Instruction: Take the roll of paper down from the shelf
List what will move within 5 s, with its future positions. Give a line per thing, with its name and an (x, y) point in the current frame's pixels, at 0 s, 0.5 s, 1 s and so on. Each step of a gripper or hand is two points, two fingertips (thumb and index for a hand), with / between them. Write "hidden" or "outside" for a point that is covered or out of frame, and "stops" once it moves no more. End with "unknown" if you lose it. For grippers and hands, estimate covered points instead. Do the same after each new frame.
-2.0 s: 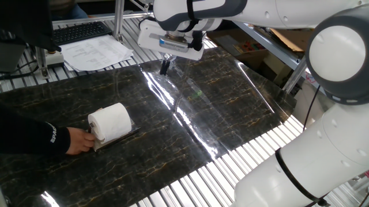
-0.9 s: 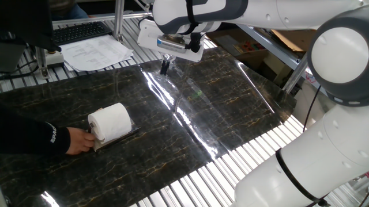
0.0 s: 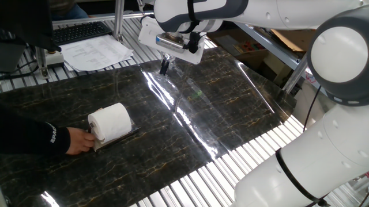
gripper: (163, 74)/(163, 74) (162, 74)/(162, 74) (148, 80)/(148, 80) (140, 85)/(140, 85) (136, 89)/(136, 89) (135, 90)/(135, 90) (135, 90)/(135, 90) (135, 90)/(135, 90) (145, 97)/(125, 84) (137, 100)/(119, 86) (131, 103)/(115, 88)

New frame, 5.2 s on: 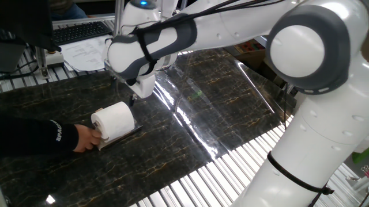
metal paper holder shelf: (115, 129) (115, 129) (116, 129) (116, 129) (117, 129) (117, 129) (117, 129) (117, 130) (117, 130) (115, 131) (101, 138)
human hand on the right: (95, 131)/(101, 135) (95, 130)/(101, 134) (96, 130)/(102, 134) (97, 130)/(102, 134) (97, 130)/(103, 133) (97, 130)/(103, 133) (97, 130)/(103, 133) (96, 130)/(102, 134) (96, 130)/(101, 135) (94, 131)/(99, 136) (78, 139)/(85, 145)
gripper: (130, 104)/(114, 89) (128, 108)/(112, 93) (127, 111)/(111, 96) (128, 118)/(112, 103) (127, 120)/(112, 105) (126, 122)/(111, 107) (126, 125)/(111, 110) (126, 125)/(110, 110) (126, 125)/(110, 110) (126, 125)/(110, 110) (124, 122)/(113, 112)

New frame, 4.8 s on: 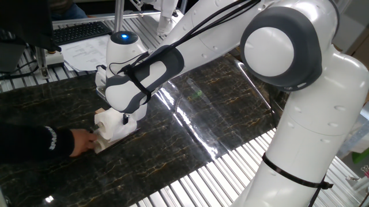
white paper roll: (116, 122) (119, 118) (124, 114) (128, 111) (132, 106) (136, 101) (139, 96) stops
metal paper holder shelf: (112, 132) (84, 147) (78, 150) stops
human hand on the right: (91, 133)/(97, 137) (59, 148)/(67, 156) (52, 151)/(62, 160) stops
gripper: (126, 125)/(110, 110) (126, 119)/(114, 110) (132, 113)/(118, 105) (137, 108)/(121, 103) (140, 103)/(124, 100) (143, 97)/(127, 97) (145, 91)/(130, 93) (146, 86)/(132, 91) (146, 85)/(134, 91) (146, 86)/(133, 92) (145, 88)/(132, 94)

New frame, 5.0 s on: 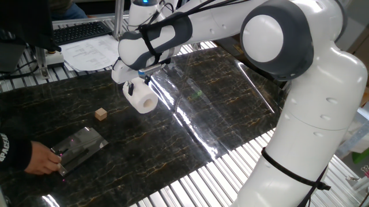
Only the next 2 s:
white paper roll: (140, 95) (134, 98) (133, 101) stops
metal paper holder shelf: (78, 150) (78, 150) (79, 151) (89, 152) (109, 153)
human hand on the right: (51, 152)/(61, 160) (51, 152)/(61, 160) (53, 152)/(62, 160) (65, 156)/(74, 162) (89, 158)/(98, 164)

